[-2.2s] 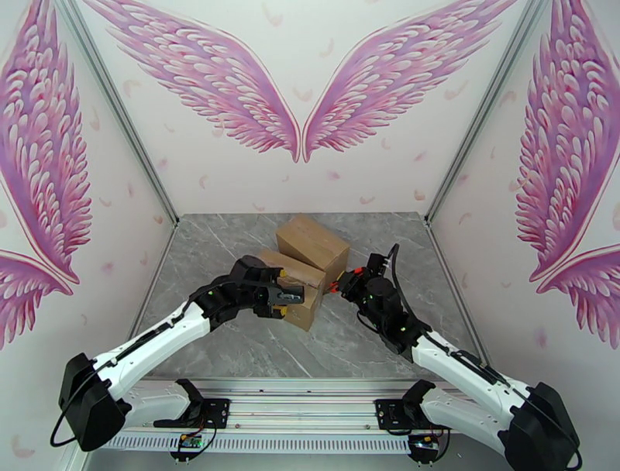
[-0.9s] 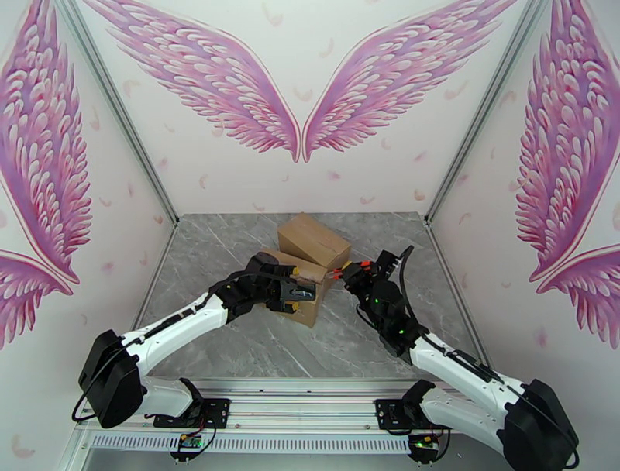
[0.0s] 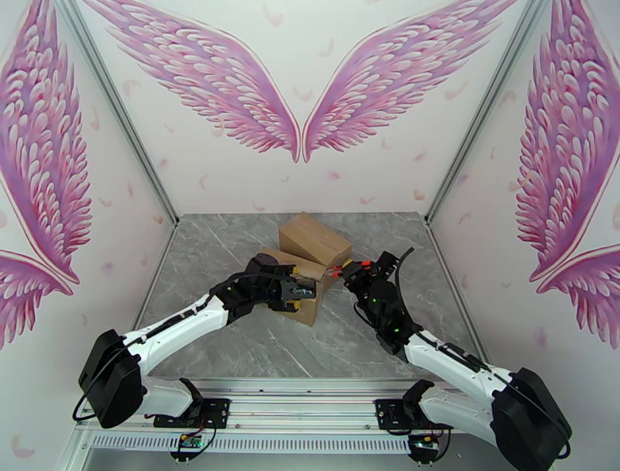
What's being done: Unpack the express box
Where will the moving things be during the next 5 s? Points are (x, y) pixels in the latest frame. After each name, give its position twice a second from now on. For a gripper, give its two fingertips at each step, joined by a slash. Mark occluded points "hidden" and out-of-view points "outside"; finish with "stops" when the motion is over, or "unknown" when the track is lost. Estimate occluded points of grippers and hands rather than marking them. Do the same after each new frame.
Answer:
taped cardboard box: (293, 285) (294, 282) (289, 282) (284, 282) (282, 281) (281, 279) (281, 274) stops
red and black utility knife: (348, 268) (353, 273) (349, 271) (345, 268) (343, 267) (341, 270) (336, 276) (340, 270) (342, 258) stops
left gripper: (299, 270)/(300, 306) (296, 270)/(300, 304) (301, 273)/(303, 307) (306, 276)/(306, 309) (307, 274)/(307, 306) (306, 271)/(307, 303) (300, 261)/(306, 294) stops
right gripper: (343, 266)/(347, 273) (348, 269)/(351, 278) (345, 267)/(348, 276) (342, 265)/(345, 273) (341, 264)/(344, 272) (339, 265)/(343, 274) (332, 271)/(338, 280) (337, 266)/(341, 275) (339, 254)/(343, 262) stops

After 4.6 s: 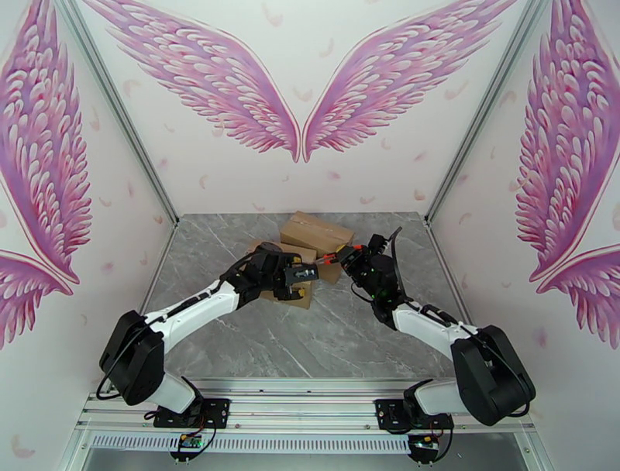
taped cardboard box: (280, 273) (281, 272) (285, 268) (285, 266) (284, 266) (284, 266) (282, 268) (273, 273) (269, 277) (267, 279) (265, 281)
red and black utility knife: (339, 256) (339, 259) (341, 263) (337, 268) (332, 271) (326, 272) (318, 267) (314, 262) (315, 259) (309, 265) (295, 270)
left gripper: (300, 261)/(304, 294) (298, 259)/(302, 292) (294, 256)/(301, 289) (294, 254)/(301, 285) (270, 239)/(272, 256) (252, 229)/(250, 235) (256, 242)/(255, 249) (247, 264)/(251, 273) (230, 242)/(234, 250) (239, 245)/(241, 253) (249, 265)/(249, 273)
right gripper: (336, 252)/(340, 261) (336, 255)/(340, 264) (337, 258)/(341, 267) (334, 264)/(338, 273) (329, 267)/(335, 272) (324, 269)/(330, 270) (315, 264)/(321, 265) (310, 259)/(317, 260) (311, 258)/(318, 259) (305, 264)/(312, 265) (292, 268)/(298, 269)

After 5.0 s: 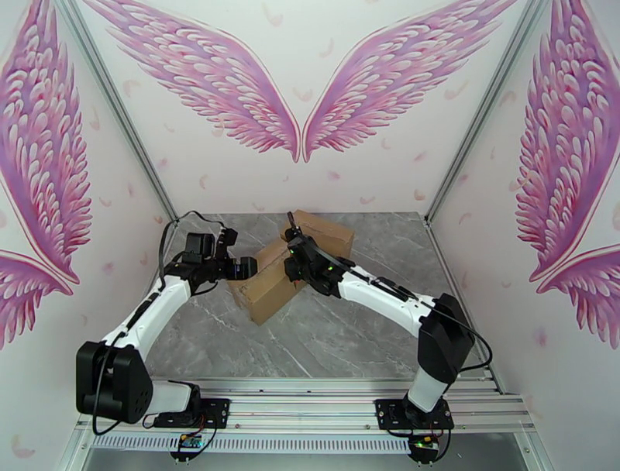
red and black utility knife: (295, 270) (292, 251) (299, 242) (311, 268) (307, 280) (313, 276) (324, 278) (328, 270) (324, 270) stops
left gripper: (249, 265)/(249, 273) (267, 284)/(267, 294) (265, 282)/(264, 292) (244, 240)/(244, 248) (249, 240)/(249, 247) (247, 253)/(246, 262) (246, 248)/(243, 259) (247, 240)/(245, 248) (250, 242)/(248, 250) (250, 247)/(249, 254) (251, 254)/(249, 261)
right gripper: (292, 268)/(298, 269) (289, 250)/(295, 251) (295, 241)/(302, 242) (307, 267)/(314, 268) (304, 279)/(311, 280) (309, 275)/(316, 277) (319, 276)/(325, 282) (323, 267)/(327, 275) (319, 267)/(323, 275) stops

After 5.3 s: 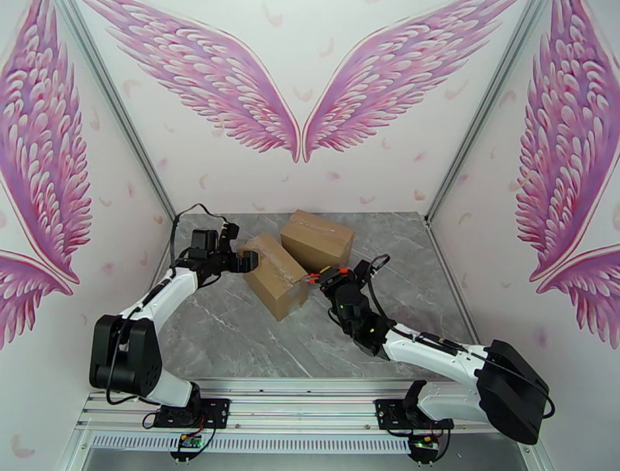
taped cardboard box: (274, 277) (273, 280) (273, 282) (271, 285) (266, 287) (263, 288) (262, 287) (262, 285) stops
left gripper: (252, 259)/(250, 266) (251, 262)/(250, 270) (250, 266)/(249, 274) (248, 268)/(249, 280) (246, 266)/(255, 294) (266, 268)/(274, 310) (277, 272)/(277, 311) (279, 272)/(279, 309) (277, 272)/(282, 308) stops

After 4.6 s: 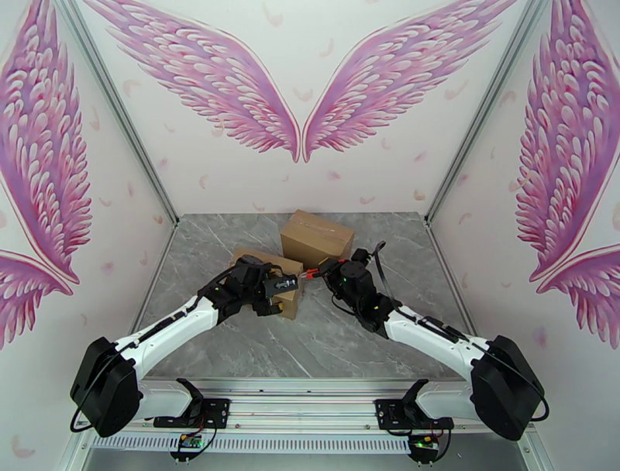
red and black utility knife: (323, 270) (321, 267) (317, 264) (316, 263) (317, 266) (314, 265) (312, 266) (313, 268) (315, 270) (330, 271) (368, 276)
left gripper: (276, 271)/(283, 306) (277, 271)/(285, 306) (286, 265)/(292, 306) (285, 263)/(290, 303) (270, 263)/(279, 300) (281, 263)/(289, 301) (274, 260)/(286, 298) (273, 256)/(286, 294) (272, 255)/(285, 292) stops
right gripper: (318, 266)/(323, 275) (316, 263)/(321, 272) (312, 260)/(318, 269) (311, 259)/(317, 267) (312, 261)/(318, 269) (310, 260)/(316, 268) (309, 260)/(314, 269) (310, 263)/(315, 271) (311, 266)/(316, 274) (326, 266)/(332, 275) (363, 273)/(368, 281)

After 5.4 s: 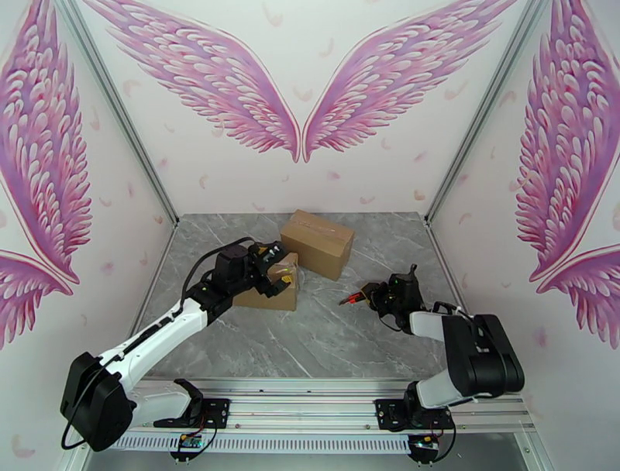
taped cardboard box: (263, 279) (263, 279) (263, 279) (263, 279) (263, 279) (262, 278) (257, 282) (253, 286) (249, 290) stops
left gripper: (265, 250)/(291, 279) (238, 247)/(274, 266) (224, 257)/(249, 269) (222, 265)/(236, 272) (234, 262)/(245, 271) (239, 261)/(249, 269) (241, 262)/(248, 269) (244, 264)/(247, 270) (245, 264)/(245, 270) (237, 264)/(237, 270) (230, 264)/(230, 270)
right gripper: (361, 290)/(366, 298) (361, 279)/(372, 302) (344, 259)/(351, 275) (300, 247)/(304, 254) (272, 255)/(277, 261) (271, 260)/(277, 267) (268, 270)/(272, 277) (264, 281)/(267, 288) (260, 289)/(262, 296) stops

